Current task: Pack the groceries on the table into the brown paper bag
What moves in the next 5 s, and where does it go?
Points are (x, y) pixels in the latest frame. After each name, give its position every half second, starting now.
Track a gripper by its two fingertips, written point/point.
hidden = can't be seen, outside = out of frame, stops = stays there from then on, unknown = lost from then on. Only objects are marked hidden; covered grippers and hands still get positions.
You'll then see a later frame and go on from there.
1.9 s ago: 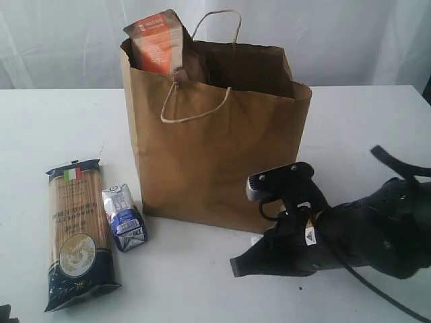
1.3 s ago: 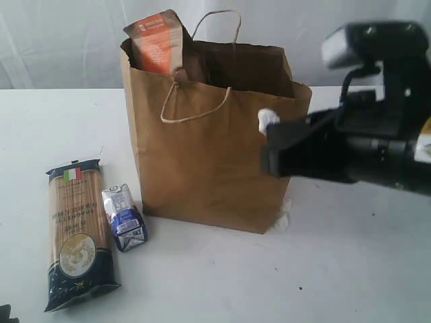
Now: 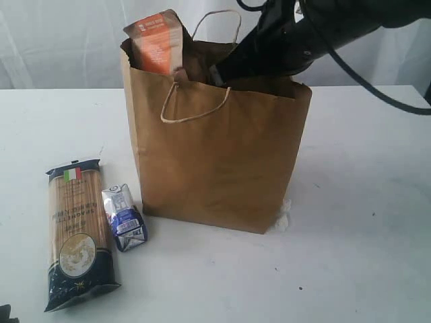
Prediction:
robot's right gripper: (252, 66)/(253, 65) (239, 46)/(277, 29) (352, 12)/outside (370, 146)/(418, 138) (342, 225)/(381, 207) (312, 217)/(347, 200) (280, 220)/(311, 207) (279, 242)/(308, 228) (272, 246)/(298, 228) (285, 240)/(286, 239) (313, 228)/(313, 228)

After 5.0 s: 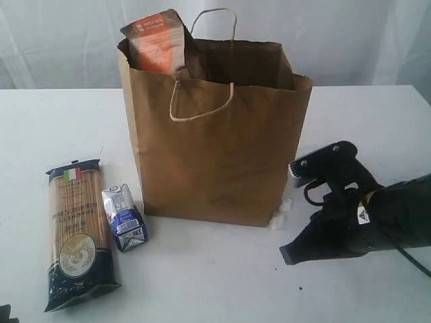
small white lump: (277, 221) (277, 221) (277, 221) (277, 221) (277, 221) (277, 221) (279, 223) (296, 234) (326, 165) (337, 63) (294, 24)
robot's right gripper: (313, 232)/(313, 232) (306, 214)/(318, 207) (280, 251)/(307, 224) (277, 254)/(305, 231) (264, 242)/(289, 224) (273, 235)/(298, 218) (276, 232)/(285, 225) (294, 237)/(296, 236) (326, 164)/(329, 163) (357, 49)/(360, 48) (282, 30)/(284, 28)

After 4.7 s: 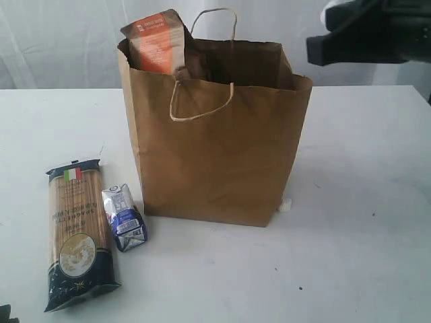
robot's right gripper: (326, 16)/(329, 14) (267, 40)/(269, 39) (248, 74)/(260, 68) (243, 41)/(275, 25) (333, 0)/outside (420, 115)/outside (329, 209)/(367, 169) (314, 215)/(349, 184) (296, 227)/(328, 205) (282, 226)/(311, 205) (274, 219)/(302, 200)

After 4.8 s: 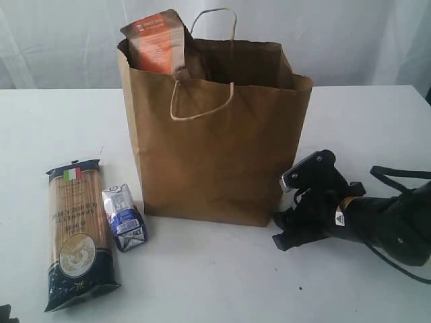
small white lump: (285, 205) hidden (305, 221) hidden hidden hidden (251, 73) hidden hidden hidden hidden
robot's right gripper: (277, 221)/(305, 202) (285, 214)/(291, 211) (310, 216)/(313, 214) (365, 52)/(369, 51) (308, 11)/(312, 9) (275, 60)/(278, 59) (259, 71)/(262, 69) (239, 66)/(265, 54) outside (394, 45)/(394, 45) (418, 172)/(419, 172)

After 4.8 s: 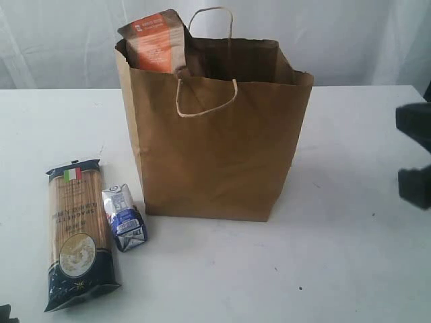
robot's left gripper: (8, 313)/outside (8, 313)/outside (8, 313)/outside (8, 313)/outside (8, 313)/outside (8, 313)/outside (8, 313)/outside (8, 313)/outside (9, 314)/outside outside outside
robot's right gripper: (409, 126)/(409, 126) (422, 249)/(422, 248) outside stops

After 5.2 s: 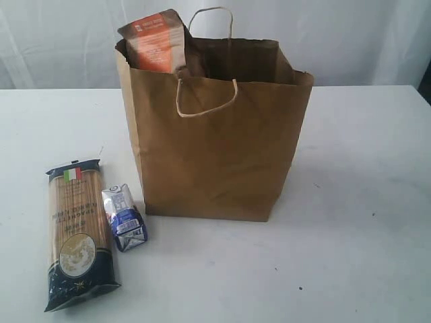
spaghetti packet: (79, 235) (79, 235) (79, 235) (79, 235) (79, 235) (87, 231) (86, 231) (57, 243) (41, 252) stops
robot's left gripper: outside (46, 173)/(61, 170) (22, 185)/(68, 170) (28, 239)/(85, 212) (40, 244)/(93, 217) (66, 237)/(118, 213) (64, 239)/(115, 222) (22, 267)/(74, 255) outside/(53, 259) (10, 249)/(71, 244) (26, 252)/(80, 251)

